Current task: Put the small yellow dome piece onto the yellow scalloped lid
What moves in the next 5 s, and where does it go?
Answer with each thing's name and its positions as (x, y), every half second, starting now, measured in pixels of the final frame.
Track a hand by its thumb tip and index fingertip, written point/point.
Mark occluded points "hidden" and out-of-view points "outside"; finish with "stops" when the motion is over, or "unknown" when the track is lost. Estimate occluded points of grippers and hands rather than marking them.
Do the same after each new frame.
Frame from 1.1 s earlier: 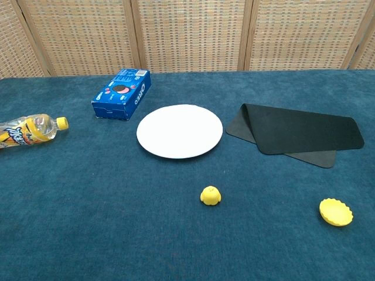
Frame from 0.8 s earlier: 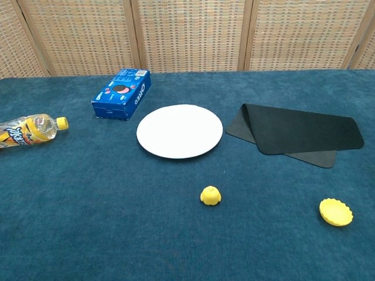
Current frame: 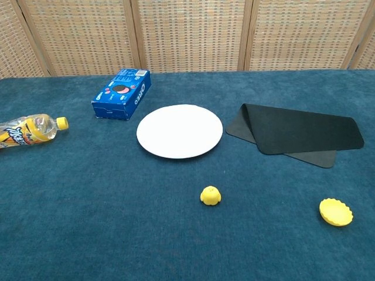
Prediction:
small yellow dome piece: (210, 196) (210, 196) (210, 196) (210, 196) (210, 196) (210, 196) (210, 196) (210, 196) (216, 201) (226, 186) (272, 173)
robot hand: outside outside (302, 165)/(271, 116) (247, 173)/(224, 133) (217, 182)/(200, 150) (207, 195)/(190, 164) (212, 206)/(196, 175) (214, 213)/(203, 187) (217, 213)/(210, 193) (227, 198)/(220, 179) (273, 186)/(265, 165)

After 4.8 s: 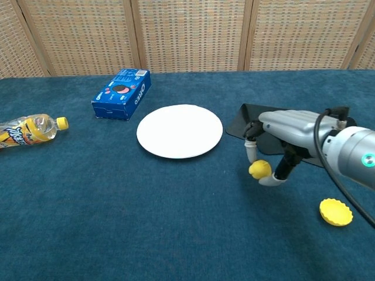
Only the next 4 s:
small yellow dome piece: (260, 170) (297, 181) (319, 189) (329, 196) (335, 205) (335, 210) stops
robot hand: (261, 182)/(253, 162) (298, 194)/(290, 173) (320, 202)/(310, 180) (330, 209)/(320, 187) (339, 218)/(327, 196) (339, 220)/(323, 194) outside outside outside

